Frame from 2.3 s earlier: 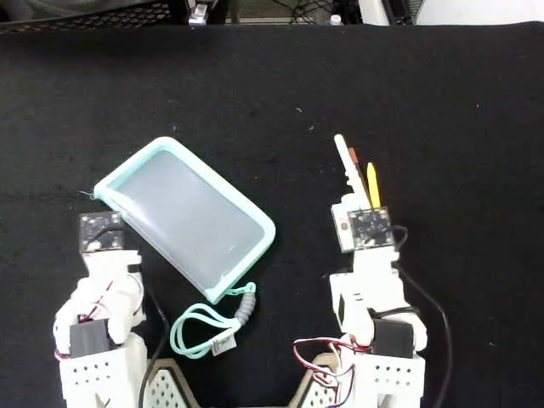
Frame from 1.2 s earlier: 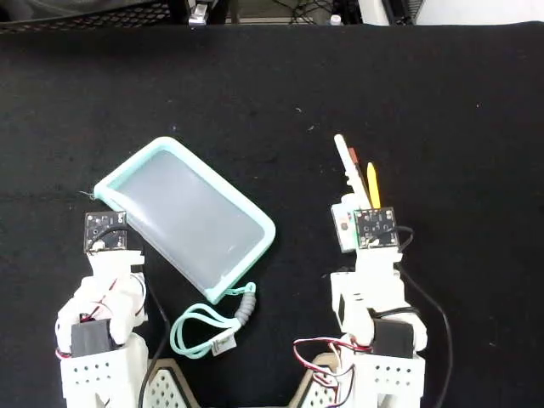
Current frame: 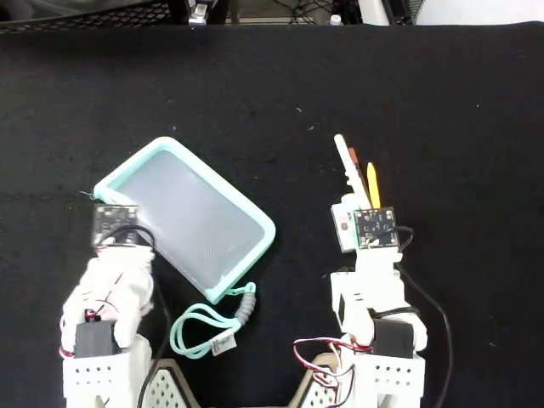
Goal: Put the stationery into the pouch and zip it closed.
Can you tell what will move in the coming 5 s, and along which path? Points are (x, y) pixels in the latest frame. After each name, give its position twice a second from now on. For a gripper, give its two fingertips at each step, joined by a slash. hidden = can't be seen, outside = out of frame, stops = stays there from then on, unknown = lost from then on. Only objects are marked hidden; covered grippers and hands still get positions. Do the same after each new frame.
left gripper: (119, 255)/(130, 256) (121, 256)/(159, 260) (106, 240)/(159, 241) (97, 236)/(145, 235) (94, 243)/(138, 238) stops
right gripper: (366, 258)/(375, 258) (366, 258)/(375, 258) (366, 258)/(375, 258) (367, 256)/(376, 255) (355, 258)/(364, 254) (354, 240)/(367, 235) (300, 258)/(316, 247) (245, 276)/(264, 258) (222, 282)/(242, 262) (224, 309)/(242, 287) (238, 317)/(250, 302)

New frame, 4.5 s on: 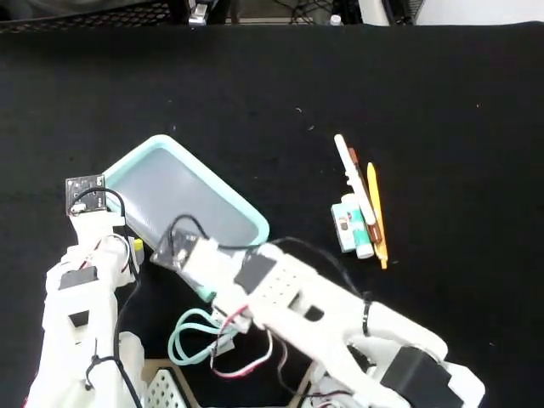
mint-trimmed mesh zipper pouch: (183, 215) (182, 215) (186, 214) (190, 213) (195, 212) (195, 212) (192, 213) (194, 212) (198, 209) (201, 207) (200, 204)
right gripper: (224, 309)/(242, 287) (238, 317)/(250, 302) (251, 310)/(262, 297) (264, 302)/(273, 292) (277, 295)/(285, 287) (277, 293)/(285, 285) (274, 291)/(289, 277) (280, 286)/(294, 274) (288, 282)/(300, 271) (294, 278)/(304, 269) (296, 271)/(305, 264)

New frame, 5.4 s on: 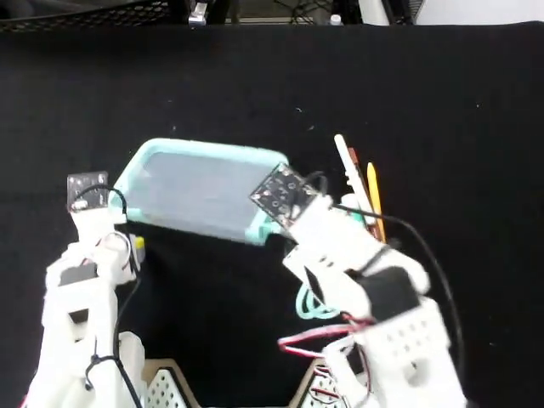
mint-trimmed mesh zipper pouch: (200, 190) (197, 183) (192, 178) (176, 181) (173, 181) (172, 180) (172, 179) (171, 174) (170, 171) (181, 173) (196, 176)
left gripper: (98, 241)/(141, 238) (105, 208)/(157, 205) (108, 184)/(167, 180) (100, 187)/(161, 184) (115, 188)/(178, 187) (136, 185)/(201, 200) (137, 181)/(200, 183) (128, 182)/(176, 177) (124, 182)/(158, 177) (125, 183)/(141, 181) (123, 185)/(131, 183)
right gripper: (301, 248)/(309, 241) (272, 215)/(280, 207) (245, 187)/(252, 180) (227, 181)/(235, 173) (226, 181)/(234, 173) (224, 179)/(232, 171) (224, 178)/(231, 171) (222, 178)/(230, 170) (220, 177)/(228, 169) (237, 175)/(244, 167) (287, 178)/(295, 170)

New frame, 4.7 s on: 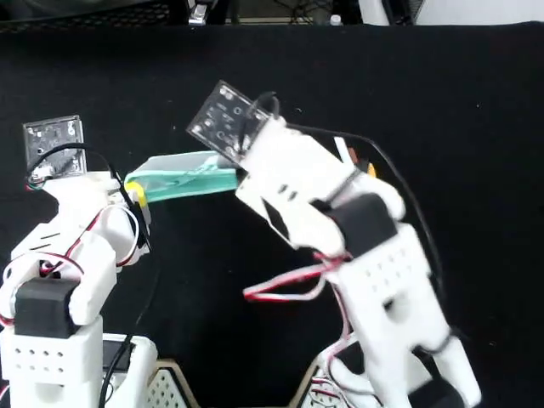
mint-trimmed mesh zipper pouch: (189, 174) (198, 176) (195, 176) (197, 179) (199, 183) stops
white eraser in blue sleeve: hidden hidden hidden hidden hidden (343, 228) (343, 228) (340, 229) (339, 249) (337, 269) (337, 270)
right gripper: (248, 174)/(256, 167) (301, 180)/(308, 172) (302, 184)/(313, 172) (296, 202)/(325, 170) (290, 229)/(346, 162) (327, 212)/(368, 196) (323, 224)/(358, 211) (327, 229)/(355, 218) (327, 246)/(350, 236) (326, 263)/(345, 254) (326, 266)/(344, 257)

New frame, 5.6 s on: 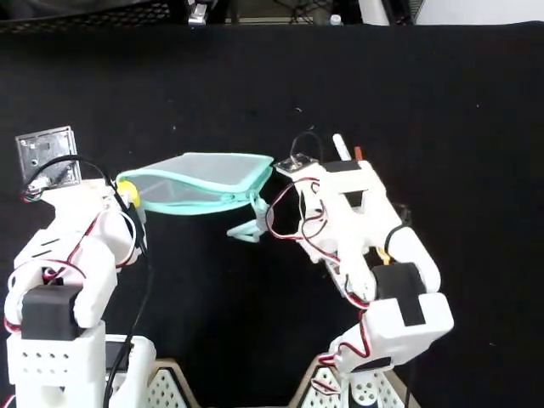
mint-trimmed mesh zipper pouch: (198, 183) (199, 181) (199, 181) (207, 187) (207, 188) (208, 182) (207, 177) (205, 180) (205, 180) (203, 181) (199, 195)
white eraser in blue sleeve: (337, 272) (332, 262) (330, 201) (236, 203) (194, 209) (190, 198) (198, 192) hidden hidden hidden hidden
left gripper: (117, 184)/(125, 183) (119, 185)/(127, 184) (119, 185)/(127, 184) (133, 194)/(141, 192) (135, 195)/(143, 193) (138, 194)/(146, 192) (143, 196)/(151, 195) (142, 198)/(150, 196) (142, 198)/(150, 196) (141, 198)/(148, 196) (135, 196)/(147, 194)
right gripper: (325, 269)/(342, 261) (320, 258)/(337, 249) (315, 198)/(336, 189) (216, 204)/(235, 181) (174, 211)/(192, 184) (169, 198)/(185, 173) (188, 196)/(209, 167) (211, 208)/(242, 165) (214, 211)/(248, 167) (214, 197)/(241, 171) (215, 199)/(238, 176)

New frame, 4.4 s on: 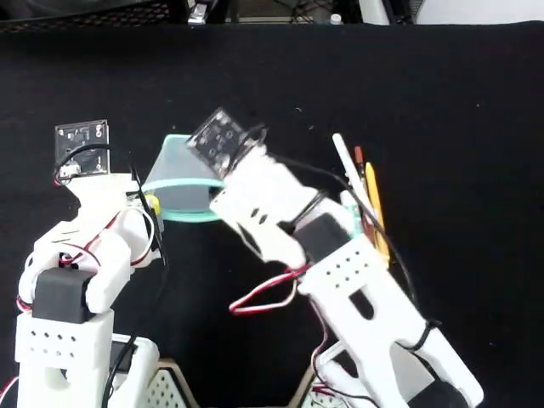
mint-trimmed mesh zipper pouch: (204, 178) (200, 193) (198, 205) (194, 207) (201, 212) stops
left gripper: (142, 198)/(150, 196) (135, 196)/(143, 195) (133, 195)/(162, 192) (128, 192)/(137, 190) (134, 197)/(145, 196) (139, 199)/(162, 200) (139, 202)/(153, 202) (139, 204)/(149, 204) stops
right gripper: (213, 197)/(241, 170) (215, 197)/(239, 175) (216, 205)/(236, 181) (209, 211)/(232, 185) (217, 228)/(240, 201) (222, 236)/(245, 209) (221, 218)/(247, 189) (217, 217)/(246, 180) (242, 244)/(277, 183) (302, 230)/(340, 191) (334, 214)/(371, 200)

